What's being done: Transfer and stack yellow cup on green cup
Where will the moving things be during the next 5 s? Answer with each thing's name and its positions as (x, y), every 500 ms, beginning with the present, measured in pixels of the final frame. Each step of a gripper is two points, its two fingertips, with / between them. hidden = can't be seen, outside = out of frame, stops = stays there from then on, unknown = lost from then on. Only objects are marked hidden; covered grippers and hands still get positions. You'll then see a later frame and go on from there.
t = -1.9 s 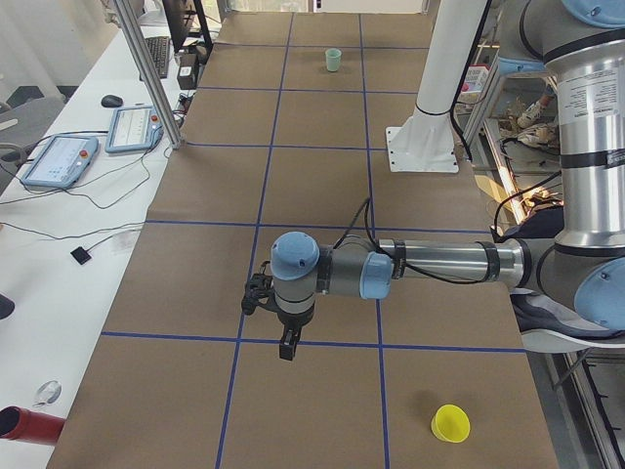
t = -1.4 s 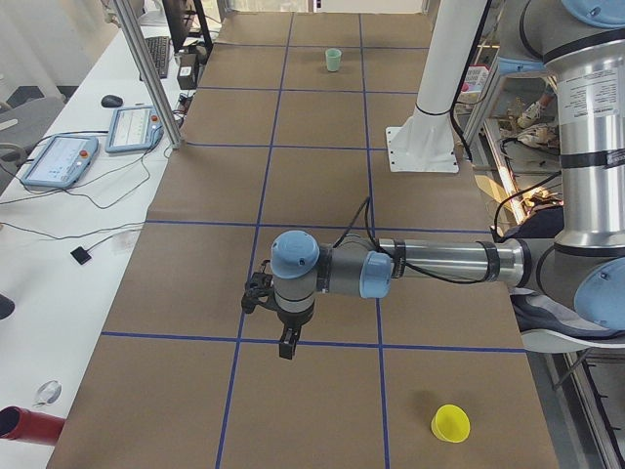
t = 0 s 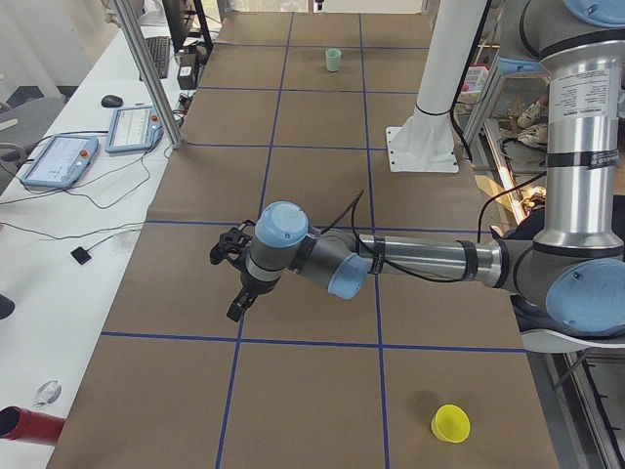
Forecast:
robot's left gripper: (237, 316)/(259, 288) (230, 303)/(248, 273) (215, 293)/(221, 259) (216, 312)/(210, 279) (233, 347)/(207, 321) (281, 367)/(238, 358) (324, 368)/(279, 375) (343, 359)/(308, 380) (382, 354)/(360, 386) (397, 360)/(381, 394) (408, 372)/(391, 405)

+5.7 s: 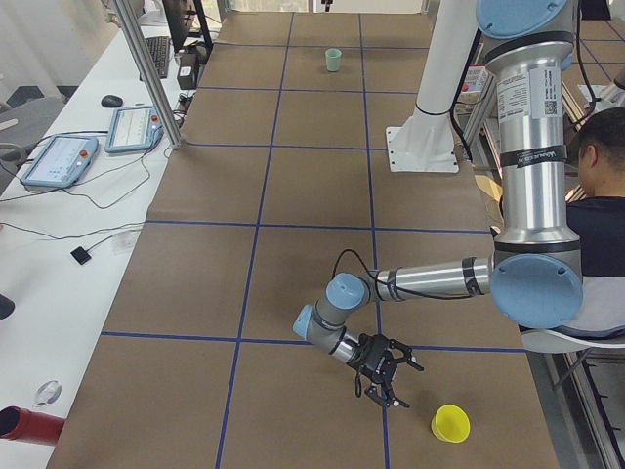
yellow cup: (450, 423) (450, 423) (451, 423) (454, 428) (457, 431) (457, 430) (455, 443) (453, 453) hidden hidden hidden
robot's left gripper: (423, 372)/(410, 406) (432, 390)/(420, 424) (447, 408)/(438, 445) (459, 413)/(455, 452) (466, 421)/(464, 451) (468, 419)/(464, 448) (474, 427)/(467, 457) (472, 457)/outside outside outside outside

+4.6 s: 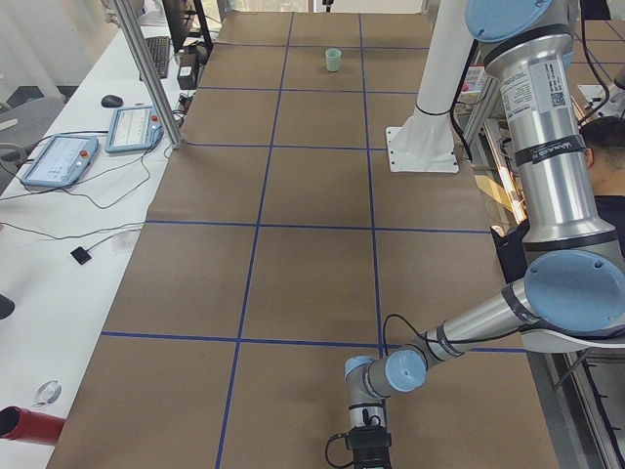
yellow cup: hidden hidden (299, 435) (296, 372) (295, 308) (301, 241) (307, 173) (307, 122) (305, 105) (303, 102) (302, 99)
robot's left gripper: outside outside outside/(275, 445) (276, 399)/(272, 372) (287, 324)/(296, 301) (288, 253)/(305, 238) (297, 175)/(317, 168) (301, 120)/(320, 115) (293, 104)/(311, 102) stops
robot's right gripper: (329, 13)/(325, 6) (328, 13)/(325, 6) (328, 12)/(324, 6) (327, 13)/(324, 6) (327, 13)/(324, 6) (327, 12)/(323, 6) (324, 11)/(320, 6) (312, 5)/(310, 2) (295, 10)/(295, 9) (288, 31)/(288, 31) (294, 62)/(294, 61)

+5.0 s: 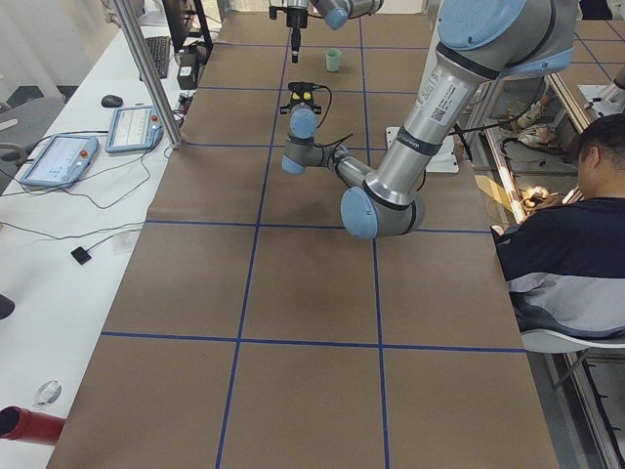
robot's right gripper: (295, 63)/(295, 63) (303, 78)/(302, 78) (306, 83)/(306, 84) (306, 88)/(306, 88) (308, 95)/(309, 92) (311, 100)/(311, 96) (312, 103)/(312, 100) stops

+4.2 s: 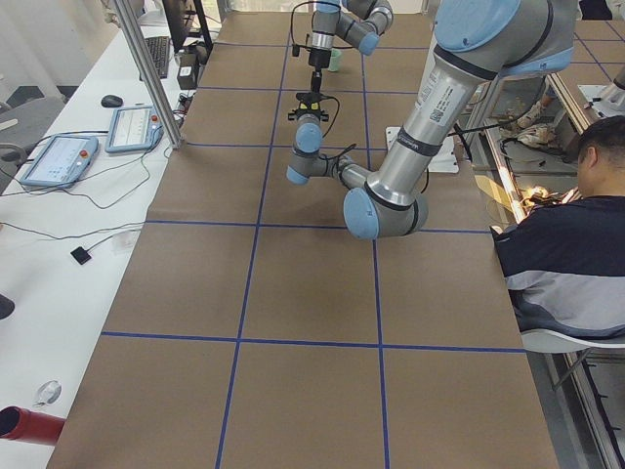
yellow cup: (310, 105) (310, 105) (310, 105) (309, 104) (305, 103) (298, 99) (285, 84) (273, 60) (276, 45) (285, 40) (294, 32)
robot's left gripper: (300, 109)/(318, 110) (302, 108)/(319, 109) (302, 108)/(319, 109) (300, 108)/(323, 110) (298, 108)/(321, 109) (293, 107)/(316, 108) (289, 108)/(312, 108) (274, 113)/(297, 112) (261, 114)/(284, 111) (249, 138)/(272, 133) (245, 186)/(267, 178)
robot's right gripper: (313, 105)/(313, 103) (313, 105)/(313, 103) (313, 104)/(312, 103) (311, 103)/(311, 103) (308, 101)/(308, 101) (302, 95)/(302, 95) (285, 78)/(285, 78) (274, 52)/(274, 51) (278, 39)/(278, 38) (286, 35)/(286, 34) (296, 27)/(296, 26)

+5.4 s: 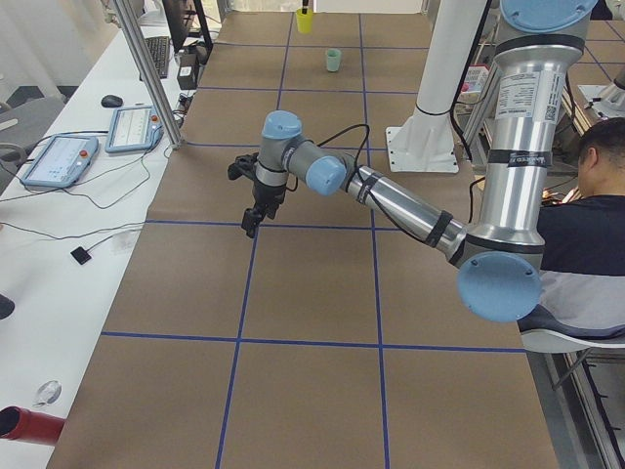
yellow cup: (305, 20) (311, 22) (318, 23) (324, 28) (330, 39) (332, 42) (333, 45) (333, 50) (333, 54) stops
robot's left gripper: (251, 237)/(270, 220) (260, 292)/(276, 268) (269, 339)/(286, 306) (276, 346)/(292, 311) stops
robot's right gripper: (305, 15)/(305, 14) (313, 10)/(313, 9) (317, 10)/(317, 10) (326, 23)/(326, 23) (331, 33)/(330, 33) (332, 37)/(332, 37) (333, 38)/(333, 38) (332, 39)/(332, 35) (323, 30)/(323, 23) (317, 8)/outside (322, 6)/outside

